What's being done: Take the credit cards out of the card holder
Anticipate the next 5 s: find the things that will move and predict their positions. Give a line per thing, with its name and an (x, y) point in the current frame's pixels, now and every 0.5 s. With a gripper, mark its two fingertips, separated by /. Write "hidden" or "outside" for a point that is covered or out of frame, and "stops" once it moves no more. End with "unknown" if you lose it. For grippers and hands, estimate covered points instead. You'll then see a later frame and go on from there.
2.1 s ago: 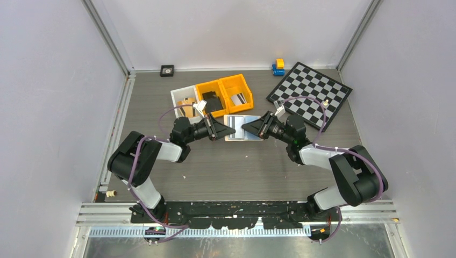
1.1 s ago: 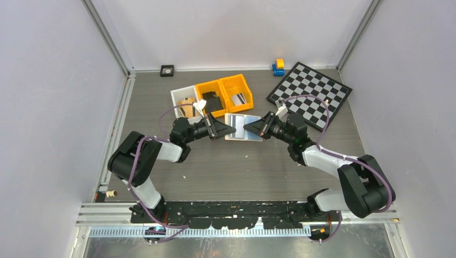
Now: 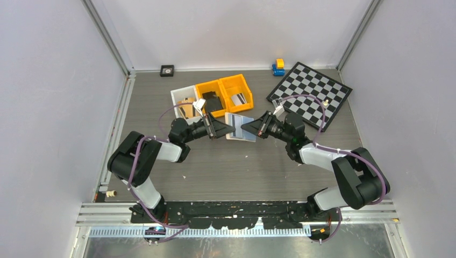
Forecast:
robot's left gripper: (235, 130)/(236, 129) (234, 129)/(235, 128) (234, 128)/(234, 128) (234, 127)/(234, 127) (233, 127)/(233, 126) (234, 127)/(234, 127) (234, 127)/(234, 127) (231, 128)/(231, 128) stops

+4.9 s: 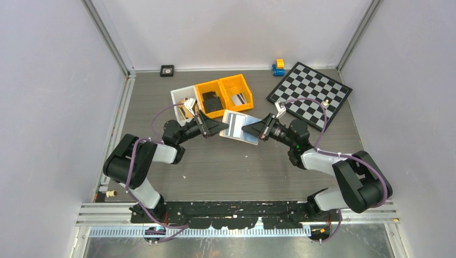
beige card holder with blue sleeves: (240, 128) (239, 128) (233, 124) (223, 124) (221, 135) (225, 138) (226, 139) (227, 140) (228, 141) (230, 143) (232, 144)
white card with black stripe: (238, 126) (237, 126) (240, 125) (244, 118) (241, 95) (239, 89) (238, 97) stops
robot's left gripper: (228, 125)/(228, 125) (227, 125)/(227, 125) (222, 123)/(222, 123) (211, 124)/(212, 124) (212, 132)/(212, 132) (215, 134)/(215, 134) (216, 136)/(216, 136) (216, 138)/(217, 138) (218, 138)/(218, 137) (220, 139)/(221, 139) (223, 139)/(224, 138)
robot's right gripper: (242, 128)/(242, 128) (243, 128)/(243, 128) (243, 127)/(243, 127) (251, 120)/(251, 120) (245, 97)/(245, 97) (241, 87)/(241, 87) (234, 94)/(237, 94) (240, 102)/(251, 103) (241, 136)/(245, 137) (235, 138)/(236, 138) (231, 140)/(232, 140)

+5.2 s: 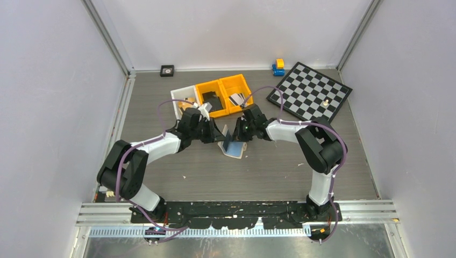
beige card holder with blue sleeves: (232, 144) (229, 143) (226, 141) (227, 142) (227, 143) (227, 142) (225, 135) (222, 125) (219, 121) stops
black credit card: (227, 140) (229, 140) (230, 142) (231, 144) (232, 144) (233, 144) (232, 137) (231, 126) (227, 121) stops
robot's left gripper: (224, 139)/(226, 138) (222, 137)/(223, 137) (217, 136)/(218, 135) (216, 137)/(217, 137) (216, 141)/(220, 139) (222, 139)/(222, 139) (218, 133)/(219, 132) (217, 121)/(217, 120) (212, 119)/(212, 118) stops
robot's right gripper: (231, 140)/(232, 140) (232, 140)/(233, 140) (233, 137)/(237, 139) (234, 132)/(242, 135) (234, 137)/(238, 139) (234, 138)/(238, 139) (236, 129)/(249, 132) (232, 128)/(243, 132) (237, 129)/(247, 133) (233, 125)/(242, 129) (228, 125)/(234, 128)

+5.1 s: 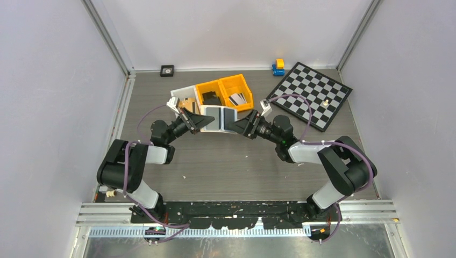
robot's left gripper: (214, 118)/(214, 118) (215, 117)/(214, 117) (215, 117)/(214, 117) (215, 118)/(215, 117) (206, 120)/(207, 116) (213, 122)/(214, 122) (221, 124)/(222, 123) (222, 122)/(222, 121) stops
robot's right gripper: (227, 126)/(233, 129) (230, 126)/(235, 127) (234, 125)/(237, 125) (235, 125)/(236, 125) (236, 128)/(237, 128) (235, 129)/(235, 129) (232, 131)/(232, 131) (231, 128)/(232, 128) (233, 124)/(233, 124) stops

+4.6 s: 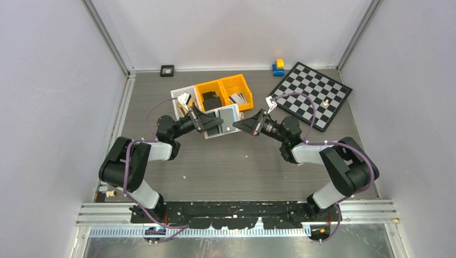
beige card holder with blue sleeves: (222, 121) (223, 120) (225, 119) (239, 124) (246, 126) (246, 127) (246, 126) (246, 126) (246, 126) (248, 123) (249, 117)
black credit card: (227, 120) (227, 119) (225, 119) (214, 118) (209, 113) (214, 103) stops
robot's left gripper: (223, 120)/(223, 120) (222, 119)/(222, 119) (220, 118)/(220, 118) (212, 121)/(212, 120) (204, 112)/(204, 112) (208, 99)/(208, 99) (207, 95)/(209, 93) (209, 104)/(218, 100) (189, 131)/(202, 123) (209, 123)/(220, 117) (220, 124)/(228, 119)
robot's right gripper: (234, 123)/(234, 123) (235, 122)/(235, 122) (238, 121)/(238, 121) (253, 122)/(254, 122) (255, 128)/(255, 128) (255, 128)/(255, 128) (254, 127)/(254, 127) (254, 127)/(254, 127) (255, 127)/(255, 127) (256, 123)/(256, 123) (258, 118)/(258, 118)

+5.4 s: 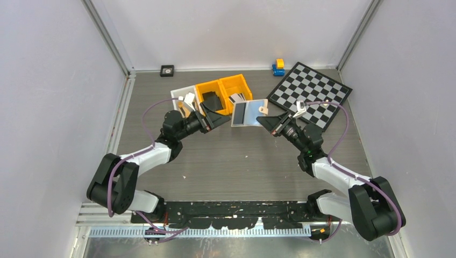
beige card holder with blue sleeves: (249, 113) (248, 111) (246, 112) (243, 114) (240, 115) (238, 116) (234, 120) (236, 123) (241, 124) stops
robot's right gripper: (258, 117)/(258, 117) (257, 116)/(257, 116) (256, 116)/(256, 116) (252, 118)/(252, 118) (252, 119)/(252, 119) (252, 119)/(252, 119) (260, 116)/(264, 119) (254, 117)/(255, 118) (243, 119)/(243, 120) stops

